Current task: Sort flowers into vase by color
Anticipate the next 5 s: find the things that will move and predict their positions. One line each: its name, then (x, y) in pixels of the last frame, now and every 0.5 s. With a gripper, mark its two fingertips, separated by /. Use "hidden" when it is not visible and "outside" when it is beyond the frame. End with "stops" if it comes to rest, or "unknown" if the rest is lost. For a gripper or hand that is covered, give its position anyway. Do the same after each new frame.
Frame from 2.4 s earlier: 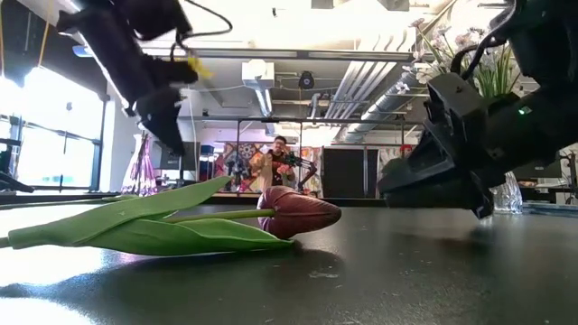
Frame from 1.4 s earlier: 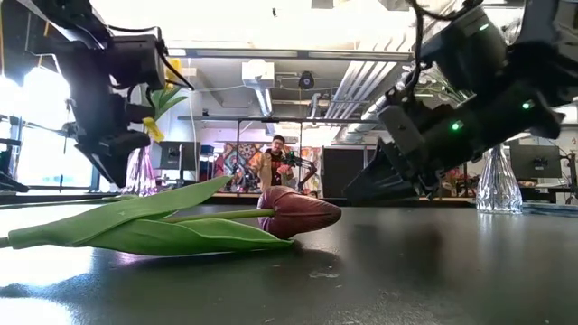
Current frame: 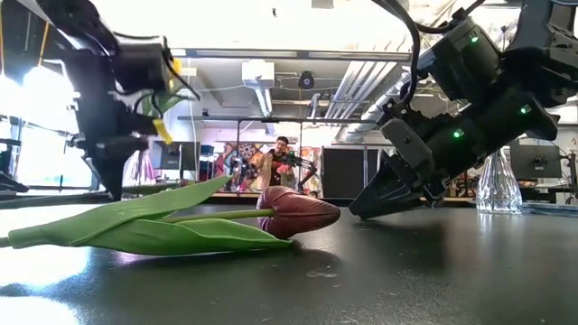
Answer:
flower with long green stem: (107, 194) (101, 114) (95, 34) hidden hidden hidden hidden hidden hidden hidden hidden
right gripper: (350, 210)/(361, 218) (349, 209)/(361, 218) (348, 208)/(360, 218) (343, 202)/(356, 213) (327, 187)/(341, 198) (323, 181)/(336, 193) (322, 179)/(335, 191) (319, 164)/(329, 178) (297, 120)/(308, 136) (317, 137)/(325, 151) (322, 150)/(334, 164)

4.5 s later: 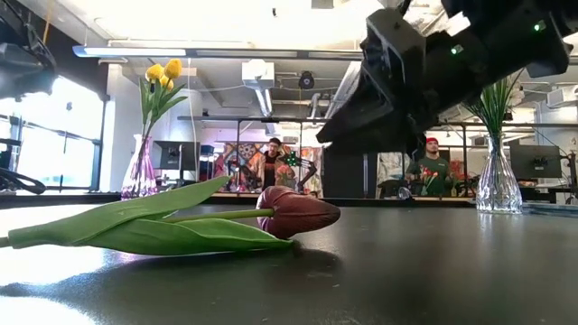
dark red tulip with green leaves: (172, 222) (172, 222) (172, 222) (172, 222) (172, 222) (172, 222) (172, 222) (172, 222) (173, 222) (175, 222) (181, 213)
left gripper: outside outside outside (188, 33)/(195, 56) (172, 97)/(168, 86) (178, 111)/(174, 103) (168, 44)/(172, 64) (162, 59)/(159, 52) (153, 100)/(147, 74) (141, 122)/(142, 108) (134, 139)/(140, 134)
right gripper: (317, 137)/(325, 151) (322, 150)/(334, 164) (316, 123)/(323, 140) (309, 96)/(312, 116) (254, 101)/(263, 120) (281, 147)/(287, 153) (221, 55)/(227, 77) (202, 50)/(207, 76) (216, 109)/(216, 125) (234, 172)/(226, 175) (249, 212)/(237, 205)

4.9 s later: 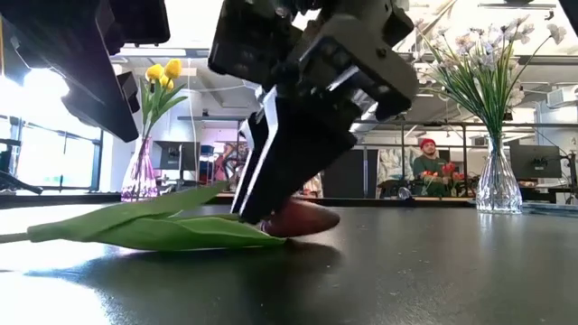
dark red tulip with green leaves: (177, 222) (199, 176) (220, 129) (242, 83) (264, 43) (260, 56) (249, 52) (238, 47) (221, 65) hidden hidden
left gripper: (131, 140)/(137, 135) (144, 136)/(149, 131) (157, 132)/(161, 127) (170, 127)/(172, 123) (192, 66)/(198, 60) (181, 55)/(185, 50) (185, 72)/(192, 65) (195, 88)/(200, 82) (201, 61)/(207, 52) outside outside
right gripper: (247, 223)/(235, 215) (257, 170)/(245, 164) (266, 118)/(256, 113) (275, 65)/(266, 61) (309, 22)/(298, 22) (312, 34)/(302, 34) (305, 23)/(295, 23) (282, 27)/(271, 27) (263, 61)/(287, 79) (275, 67)/(291, 79) (277, 65)/(289, 75)

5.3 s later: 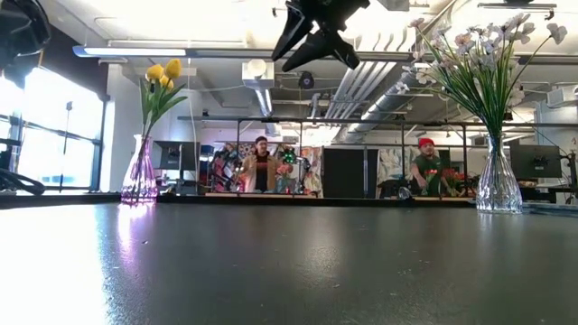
dark red tulip with green leaves: hidden hidden hidden hidden hidden hidden (32, 32) (47, 32) (84, 28) (149, 27) (133, 34)

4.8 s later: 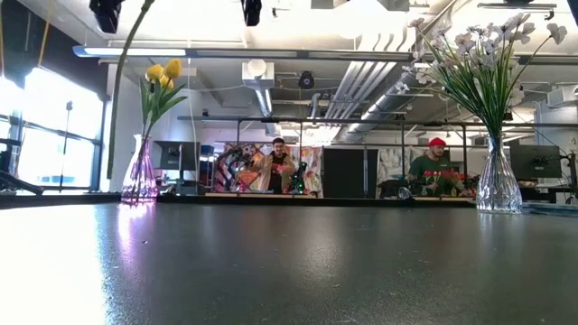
right gripper: outside outside (212, 21)/(228, 46) (204, 8)/(215, 20) outside outside outside outside (206, 0)/(213, 1) stops

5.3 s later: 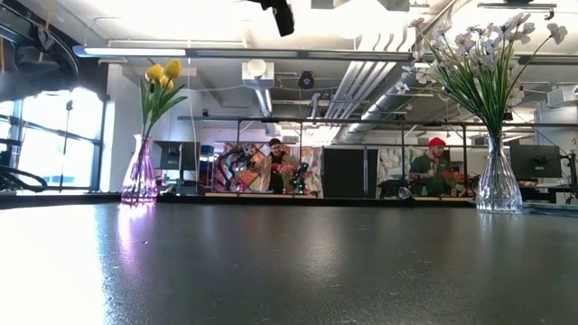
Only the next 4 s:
right gripper: (210, 0)/(218, 0) (208, 0)/(215, 3) (207, 0)/(212, 5) outside outside outside outside outside (437, 0)/(438, 4)

